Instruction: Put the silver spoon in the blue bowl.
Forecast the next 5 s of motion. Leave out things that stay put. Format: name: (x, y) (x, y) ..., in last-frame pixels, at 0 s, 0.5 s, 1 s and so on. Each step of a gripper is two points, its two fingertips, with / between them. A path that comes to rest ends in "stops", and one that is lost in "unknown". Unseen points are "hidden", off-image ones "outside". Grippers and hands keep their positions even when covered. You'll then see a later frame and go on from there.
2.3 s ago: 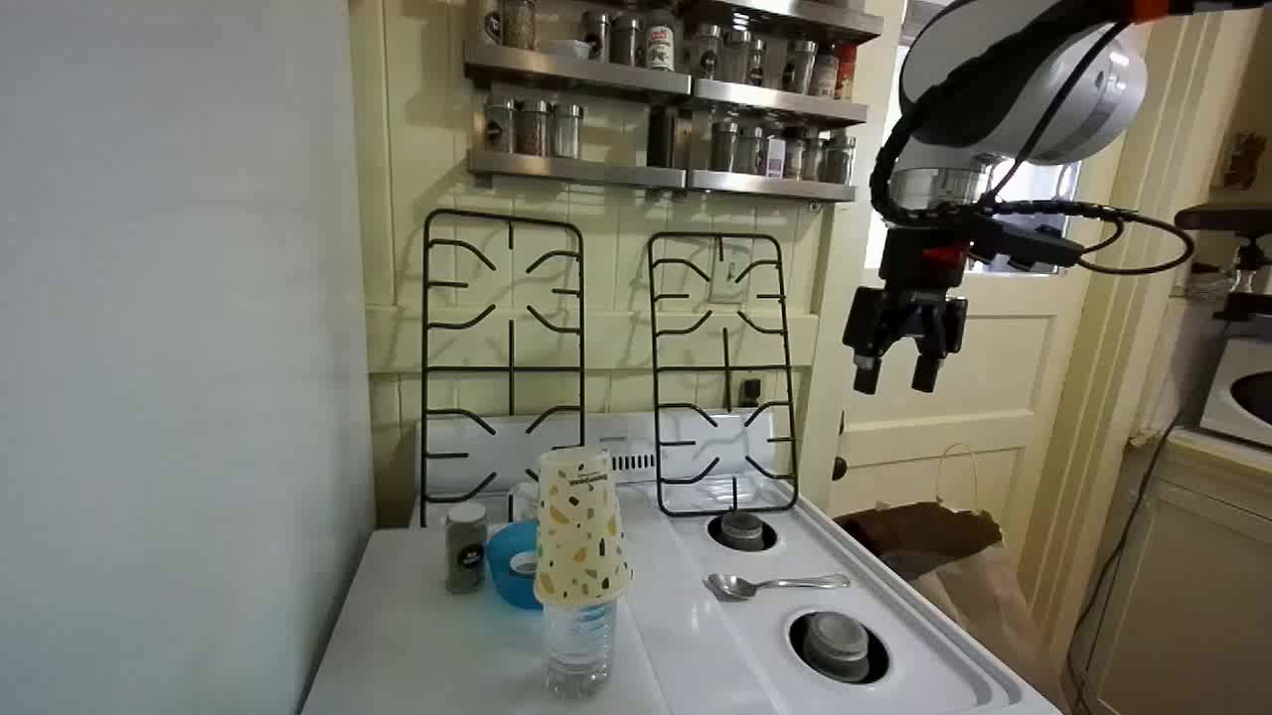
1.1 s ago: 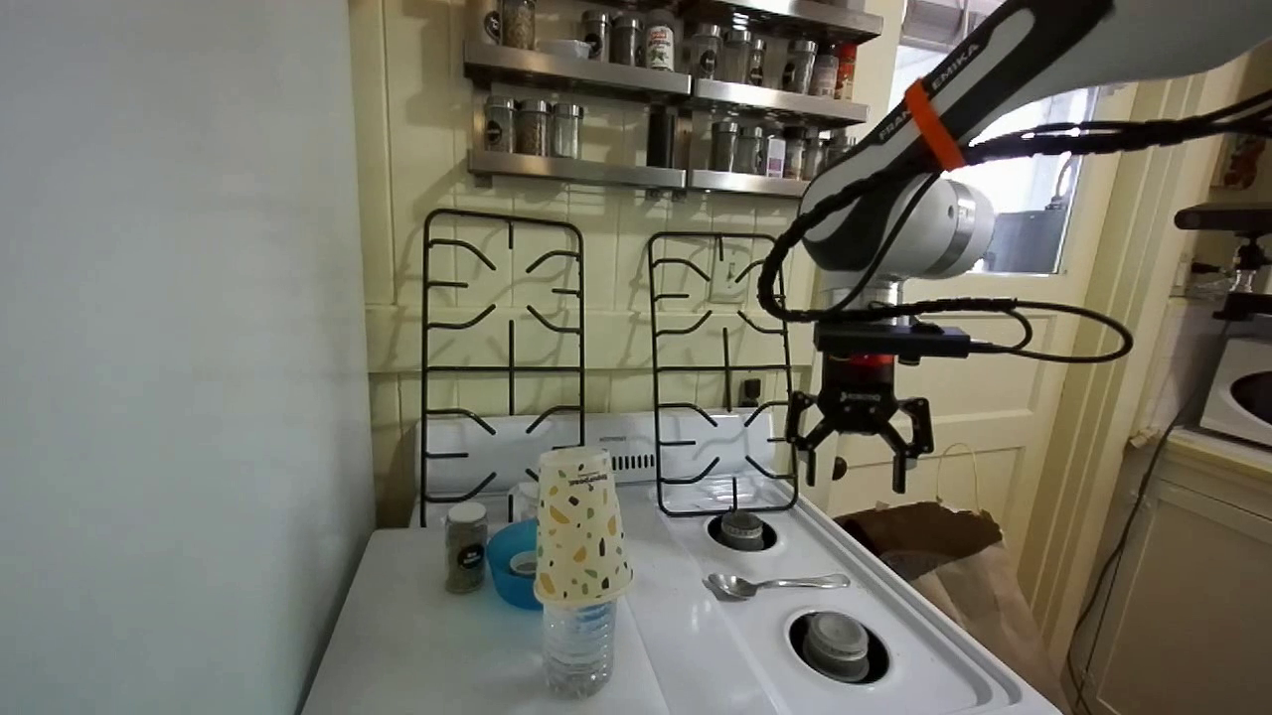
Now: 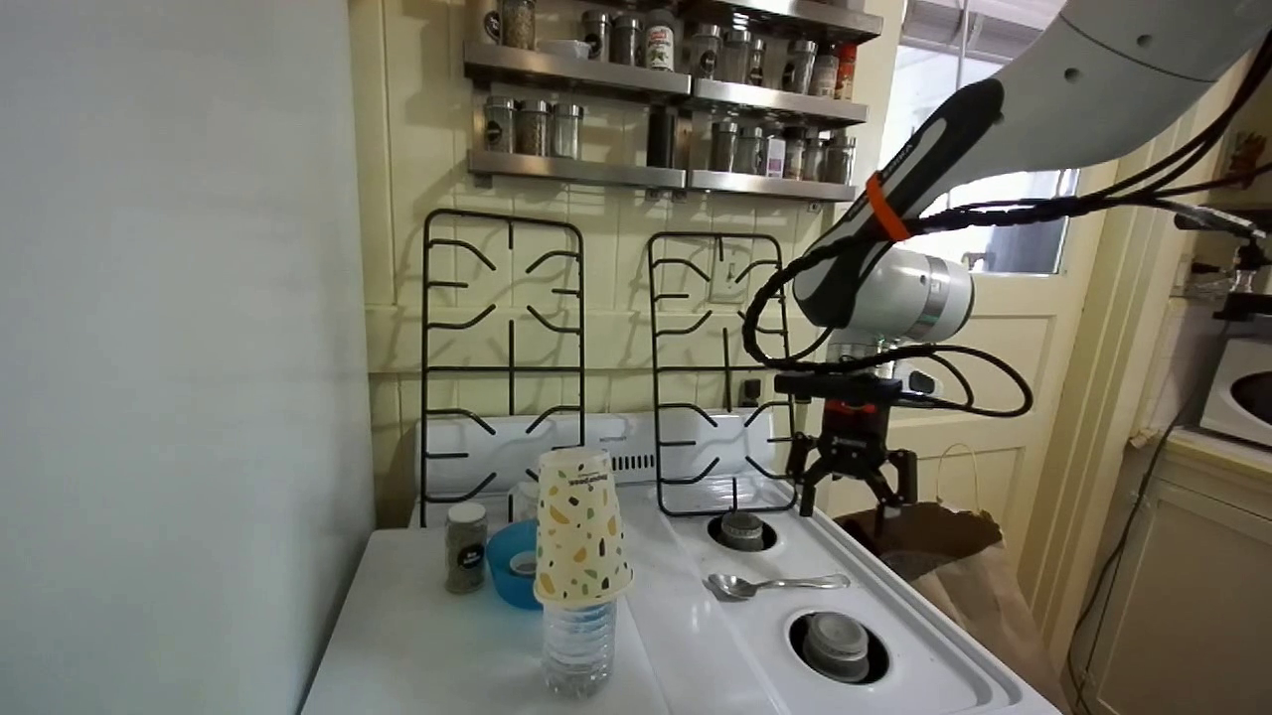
silver spoon: (771, 584) (771, 584) (771, 584) (771, 584) (771, 584) (771, 584) (771, 581) (766, 570) (740, 517) (705, 446) (681, 443)
gripper: (879, 539)/(810, 519) (848, 555)/(792, 532) (874, 561)/(820, 538) (841, 566)/(793, 538) (839, 560)/(790, 531) (785, 588)/(747, 553) (777, 588)/(758, 566) (770, 577)/(767, 573) (752, 521)/(749, 517) (694, 449)/(689, 446) (682, 446)/(677, 443)

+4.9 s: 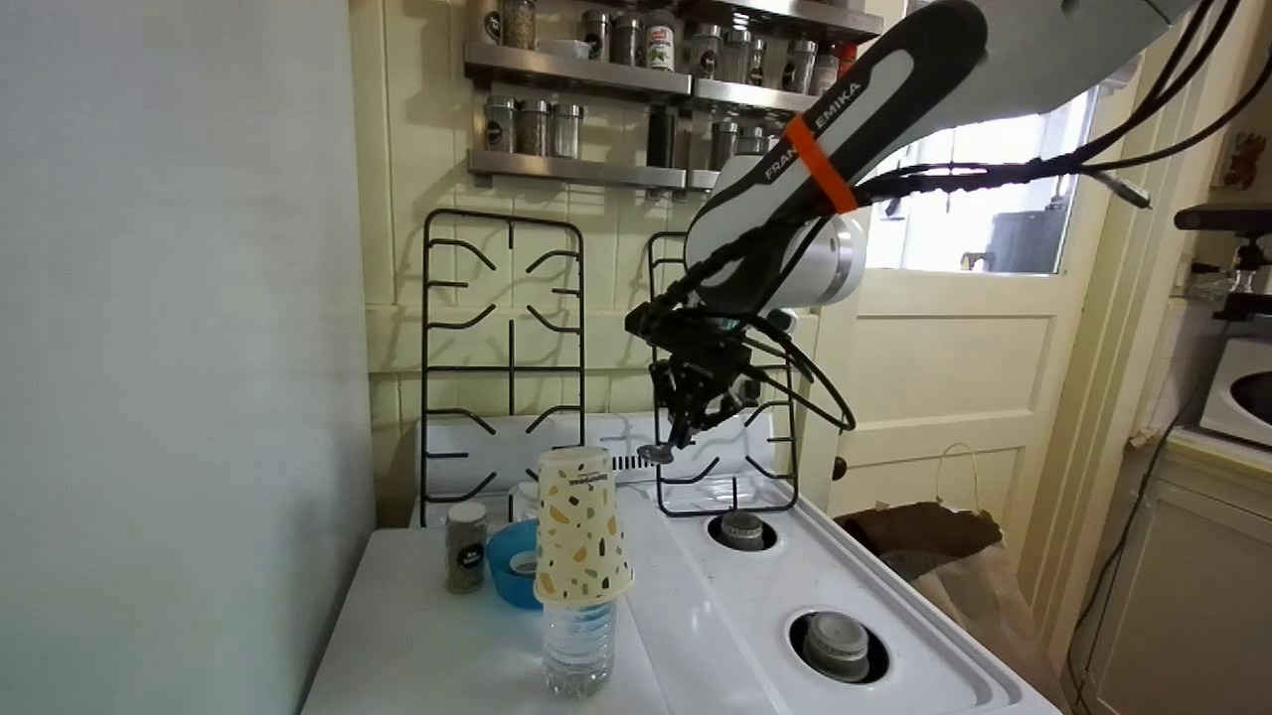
silver spoon: (684, 443) (652, 440) (586, 444) (562, 473) (559, 516) (560, 520) (554, 515) (548, 510) (555, 510) stops
gripper: (682, 446)/(677, 443) (653, 439)/(648, 436) (584, 441)/(578, 439) (569, 468)/(562, 467) (558, 493)/(551, 492) (560, 492)/(553, 492) (553, 490)/(546, 490) (551, 491)/(544, 490) (577, 498)/(571, 498) (570, 481)/(563, 480) (569, 466)/(563, 465)

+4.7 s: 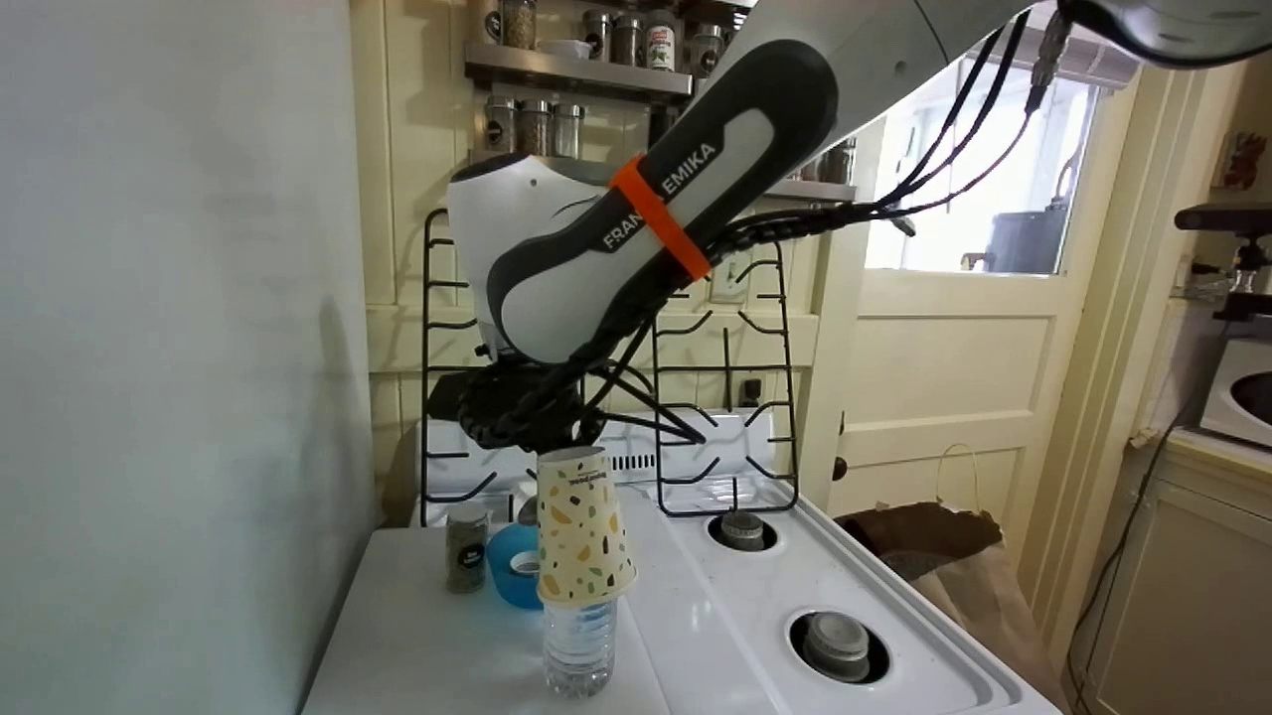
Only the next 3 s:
gripper: (567, 474)/(560, 473) (569, 468)/(563, 467) (565, 474)/(559, 473) (573, 483)/(566, 483) (584, 481)/(549, 479) (585, 471)/(522, 464) (587, 431)/(520, 415)

